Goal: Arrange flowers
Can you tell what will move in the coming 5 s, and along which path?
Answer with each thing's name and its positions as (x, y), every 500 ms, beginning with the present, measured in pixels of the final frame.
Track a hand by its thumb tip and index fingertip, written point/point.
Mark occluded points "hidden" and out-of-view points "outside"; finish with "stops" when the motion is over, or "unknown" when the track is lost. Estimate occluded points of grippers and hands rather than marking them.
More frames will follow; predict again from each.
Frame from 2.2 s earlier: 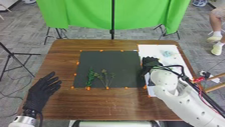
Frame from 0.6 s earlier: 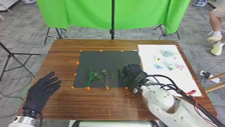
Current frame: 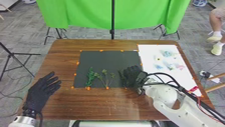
small blue flower: (159, 67) (159, 67) (159, 67) (159, 67) hidden (159, 67) (159, 67) (158, 67) (152, 65) (114, 54) (87, 64)
left: (41, 80)/(54, 73) (41, 80)/(54, 73) (41, 80)/(54, 73) (41, 80)/(54, 73) (41, 79)/(54, 72) (40, 79)/(53, 72) (40, 79)/(53, 72) (39, 79)/(52, 72) (37, 78)/(50, 71) (39, 74)/(52, 67) (41, 72)/(54, 66)
right: (123, 80)/(124, 73) (124, 80)/(126, 73) (124, 80)/(126, 72) (124, 79)/(126, 71) (140, 65)/(143, 57) (154, 70)/(154, 58) (156, 71)/(156, 61) (156, 70)/(157, 63) (150, 67)/(152, 63) (113, 58)/(114, 53) (86, 66)/(85, 60)

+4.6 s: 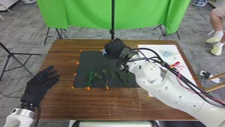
small blue flower: (105, 52) (82, 67) hidden hidden hidden (84, 78) stops
bluish white flower: (171, 67) (171, 67) (171, 67) (171, 67) hidden hidden hidden (171, 67) (168, 65) (145, 60) (122, 56)
left: (40, 73)/(53, 66) (42, 72)/(55, 66) (43, 73)/(56, 66) (43, 73)/(56, 67) (41, 75)/(54, 68) (39, 76)/(52, 70) (39, 77)/(52, 70) (39, 78)/(52, 71) (40, 78)/(53, 71) (41, 77)/(54, 71) (41, 77)/(54, 70)
right: (105, 56)/(105, 50) (82, 69)/(80, 63) (81, 72)/(79, 67) (86, 73)/(84, 67) (111, 62)/(112, 50) (137, 51)/(141, 34) (155, 61)/(160, 47) (168, 73)/(173, 63) (164, 69)/(168, 61) (142, 64)/(145, 57) (120, 59)/(121, 53)

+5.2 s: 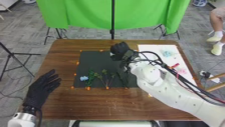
bluish white flower: (113, 54) (94, 55) hidden (88, 62) (89, 63) hidden (90, 65) stops
left: (42, 77)/(55, 70) (45, 74)/(58, 68) (47, 73)/(60, 67) (48, 72)/(61, 66) (49, 72)/(62, 66) (49, 72)/(62, 66) (47, 74)/(59, 68) (45, 76)/(57, 70) (44, 77)/(57, 71) stops
right: (111, 57)/(111, 52) (93, 58)/(91, 51) (87, 61)/(83, 53) (88, 64)/(83, 55) (88, 66)/(84, 56) (88, 65)/(84, 55) (86, 53)/(84, 42) (114, 52)/(114, 39) (161, 65)/(165, 51) (179, 74)/(183, 60) (180, 74)/(183, 66)

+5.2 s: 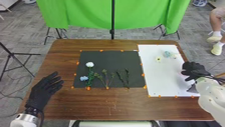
pink rose: (184, 72) (152, 66) (120, 60) (100, 61) (99, 72) stops
right: (181, 73)/(183, 67) (150, 66)/(150, 61) (118, 60)/(117, 54) (99, 62)/(97, 55) (97, 72)/(94, 65) (96, 73)/(93, 64) (97, 71)/(94, 61) (112, 66)/(111, 55) (135, 60)/(137, 46) (151, 63)/(153, 49) (157, 64)/(158, 56)

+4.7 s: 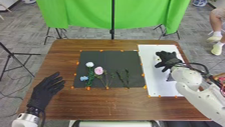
cream daisy with dark centre: (159, 59) (159, 60) (143, 59) (131, 60) (121, 63) (111, 66) (108, 67) (107, 67) (107, 68) (108, 69) (108, 69)
right: (155, 66)/(156, 53) (158, 63)/(159, 58) (141, 61)/(142, 56) (129, 63)/(129, 57) (119, 66)/(119, 59) (109, 69)/(109, 62) (107, 70)/(106, 63) (106, 70)/(105, 64) (106, 71)/(104, 64) (106, 72)/(105, 66) (107, 73)/(105, 66)

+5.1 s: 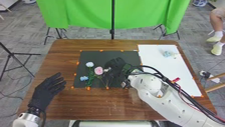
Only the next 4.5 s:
cream daisy with dark centre: (108, 69) (108, 69) (109, 70) (106, 68) hidden hidden hidden hidden (112, 72) (112, 72)
right: (107, 73)/(105, 66) (107, 73)/(106, 66) (107, 73)/(106, 67) (106, 72)/(104, 65) (106, 72)/(104, 64) (107, 72)/(105, 65) (107, 72)/(106, 66) (107, 71)/(104, 63) (114, 67)/(111, 54) (141, 54)/(143, 36)

